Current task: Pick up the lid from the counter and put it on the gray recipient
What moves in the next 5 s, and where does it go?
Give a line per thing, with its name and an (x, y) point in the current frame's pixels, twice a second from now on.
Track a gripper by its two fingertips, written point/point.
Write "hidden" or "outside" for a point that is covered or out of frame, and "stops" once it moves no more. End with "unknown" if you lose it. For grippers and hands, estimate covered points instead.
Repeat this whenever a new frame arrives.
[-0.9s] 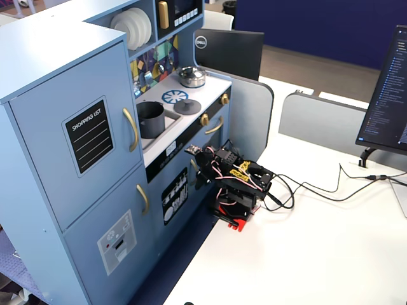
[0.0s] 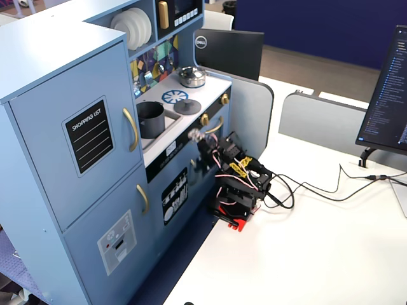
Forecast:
gray round lid: (188, 107) (188, 107) (188, 107) (187, 107) (187, 106) (185, 104) (178, 91) (162, 94) (150, 104) (150, 108) (150, 109)
black robot gripper: (202, 176)/(205, 174) (195, 147)/(202, 144) (188, 118)/(199, 114) (185, 110)/(195, 106) (183, 107)/(192, 104) (181, 102)/(187, 99) (175, 90)/(180, 86) (159, 93)/(163, 89) (146, 103)/(150, 100) (142, 108)/(147, 102) (149, 114)/(155, 107)

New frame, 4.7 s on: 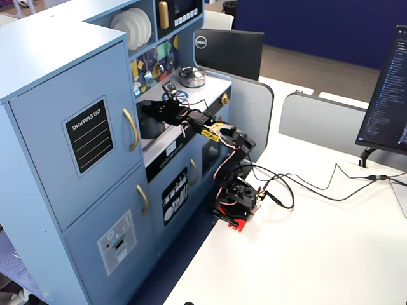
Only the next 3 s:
black robot gripper: (141, 109)/(147, 102) (155, 117)/(161, 110) (168, 126)/(176, 119) (182, 150)/(188, 145) (196, 186)/(198, 184) stops

